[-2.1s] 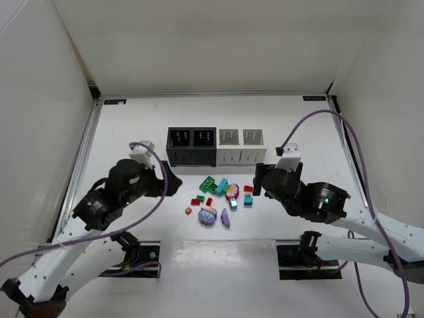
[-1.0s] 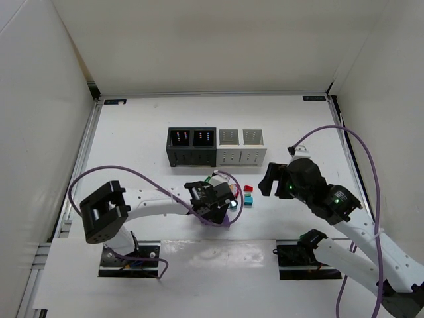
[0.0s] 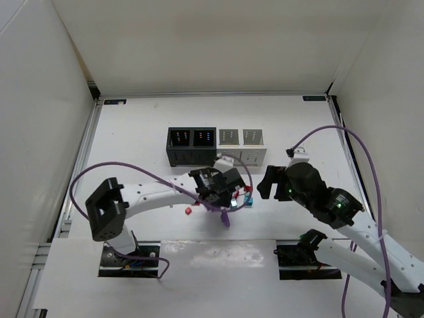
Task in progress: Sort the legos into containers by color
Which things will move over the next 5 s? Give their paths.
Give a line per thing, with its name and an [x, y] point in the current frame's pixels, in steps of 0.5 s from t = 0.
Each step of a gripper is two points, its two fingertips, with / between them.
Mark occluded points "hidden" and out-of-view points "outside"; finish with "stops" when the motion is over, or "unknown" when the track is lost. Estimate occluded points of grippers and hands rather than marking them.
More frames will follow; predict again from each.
purple rounded printed lego: [213, 205] [221, 168] [224, 167] [229, 164] [235, 160] [246, 153] [257, 145] [263, 142] [268, 143] [269, 144] [228, 137]
robot's left gripper: [205, 195]/[222, 199] [197, 166]/[213, 156] [206, 167]/[221, 157] [211, 166]/[224, 155] [214, 163]/[227, 152] [201, 164]/[212, 153] [171, 139]/[185, 126] [170, 131]/[187, 124] [168, 139]/[183, 133] [168, 143]/[188, 135] [148, 149]/[169, 136]
robot's right gripper: [257, 186]/[278, 187] [230, 193]/[245, 180] [215, 176]/[229, 157] [215, 170]/[223, 156] [217, 168]/[221, 161] [222, 172]/[226, 164] [243, 155]/[249, 152] [256, 144]/[263, 142] [263, 143]/[270, 142] [263, 145]/[270, 143] [226, 143]/[232, 139]

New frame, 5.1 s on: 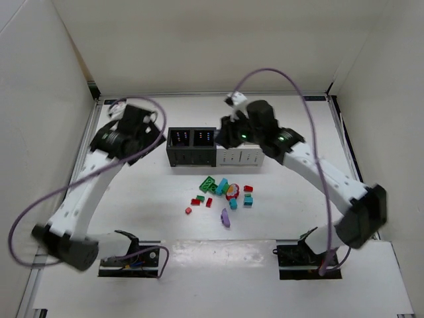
purple rounded printed lego: [220, 136] hidden hidden [184, 144] stops
robot's left gripper: [140, 155]/[161, 141] [120, 183]/[140, 165] [122, 187]/[143, 171] [123, 188]/[144, 173] [130, 190]/[151, 178] [186, 183]/[208, 187] [222, 181]/[240, 190] [214, 181]/[233, 189] [212, 179]/[230, 182] [216, 178]/[232, 181] [217, 179]/[227, 181]
robot's right gripper: [214, 139]/[220, 136] [169, 136]/[175, 131] [174, 137]/[180, 132] [169, 141]/[183, 131] [184, 140]/[200, 130] [246, 172]/[266, 167] [281, 177]/[302, 178] [283, 180]/[305, 181] [283, 183]/[304, 184] [285, 183]/[306, 185] [289, 184]/[309, 186]

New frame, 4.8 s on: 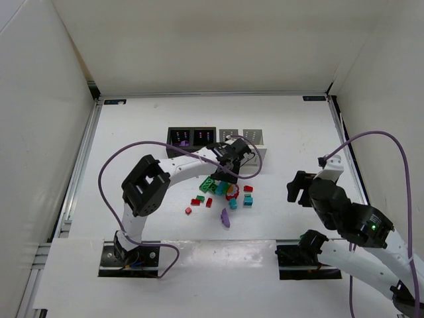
long teal lego brick: [221, 187] [221, 188] [220, 184] [217, 171] hidden hidden hidden hidden hidden hidden hidden
red flower-print lego: [233, 191] [233, 190] [233, 185] [231, 170] [229, 169] [227, 170] [230, 167] [236, 164] [244, 161] [273, 162] [286, 165]
green square lego brick: [225, 189] [225, 189] [225, 184] [223, 170] hidden hidden hidden hidden [234, 158] [264, 157] [278, 160]
robot's left gripper: [218, 179]/[230, 181] [219, 181]/[226, 182] [219, 183]/[225, 183] [215, 159]/[222, 160] [212, 156]/[219, 158] [211, 157]/[218, 158] [208, 157]/[215, 158] [206, 155]/[213, 156] [197, 151]/[205, 151] [220, 134]/[226, 134] [229, 123]/[235, 124]
robot's right gripper: [287, 184]/[308, 186] [289, 184]/[309, 186] [288, 185]/[307, 186] [250, 186]/[270, 179] [236, 171]/[248, 163] [225, 170]/[238, 163] [221, 172]/[229, 166] [224, 169]/[229, 166] [243, 160]/[247, 157] [272, 161]/[279, 160] [288, 163]/[294, 164]

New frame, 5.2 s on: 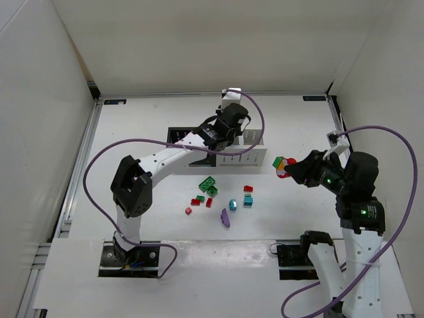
red flower-print lego: [286, 168] [286, 167] [287, 168] [287, 169] [285, 170] [273, 173] [255, 179] [253, 179] [253, 175] [264, 166] [278, 153]
green square lego brick: [278, 162] [279, 162] [279, 163] [279, 165] [277, 166] [265, 169] [246, 176] [242, 176] [242, 172] [236, 162] hidden
robot's left gripper: [229, 123]/[235, 123] [224, 122]/[230, 122] [216, 114]/[222, 114] [224, 123]/[230, 123] [225, 125]/[236, 125] [234, 142]/[247, 150] [248, 168]/[247, 183] [247, 171]/[245, 187] [247, 173]/[247, 180] [241, 165]/[242, 172] [212, 135]/[219, 137]
robot's right gripper: [285, 166]/[291, 166] [285, 165]/[292, 165] [285, 166]/[292, 166] [285, 168]/[292, 168] [285, 169]/[292, 169] [271, 170]/[276, 169] [256, 177]/[259, 172] [253, 180]/[254, 174] [253, 175]/[255, 169] [262, 167]/[266, 162] [271, 153]/[277, 152]

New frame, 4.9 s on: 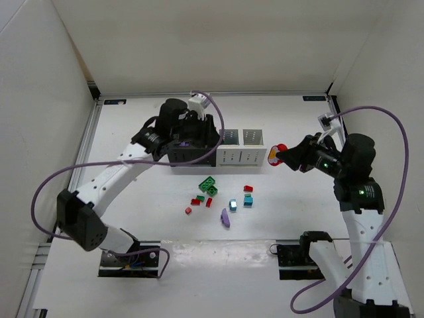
red flower-print lego: [278, 154] [278, 149] [279, 148] [268, 139] [260, 135] [257, 135] [253, 139] [251, 141] stops
robot's left gripper: [216, 139]/[223, 141] [198, 137]/[206, 137] [196, 138]/[206, 138] [192, 132]/[211, 133] [173, 147]/[195, 147] [165, 169]/[187, 168] [162, 172]/[184, 170] [161, 179]/[183, 176] [155, 194]/[176, 189] [152, 200]/[174, 195] [152, 200]/[174, 195]
robot's right gripper: [276, 153]/[281, 151] [275, 148]/[282, 147] [278, 145]/[285, 145] [271, 140]/[278, 139] [257, 134]/[264, 133] [251, 134]/[258, 133] [248, 132]/[261, 131] [242, 137]/[257, 134] [244, 196]/[260, 194] [239, 199]/[253, 198] [242, 201]/[249, 201]

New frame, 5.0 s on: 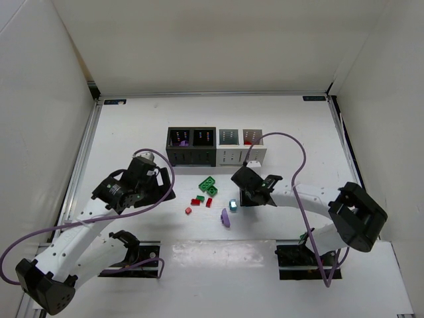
small teal lego brick: [233, 205] [233, 205] [233, 205] [233, 205] [233, 205] [233, 205] [233, 205] [230, 207] hidden [227, 140] hidden
robot's left gripper: [152, 200]/[174, 195] [154, 200]/[175, 195] [159, 197]/[181, 194] [171, 198]/[193, 198] [205, 190]/[226, 198] [224, 194]/[241, 201] [226, 201]/[238, 205] [228, 204]/[234, 206] [224, 141]/[230, 143] [223, 135]/[229, 137] [217, 131]/[237, 136]
robot's right gripper: [242, 201]/[249, 201] [235, 183]/[243, 182] [229, 135]/[237, 134] [221, 135]/[238, 133] [263, 139]/[282, 142] [285, 160]/[303, 165] [289, 162]/[307, 167] [293, 162]/[311, 169] [293, 163]/[311, 169] [295, 164]/[314, 170] [291, 166]/[310, 171]

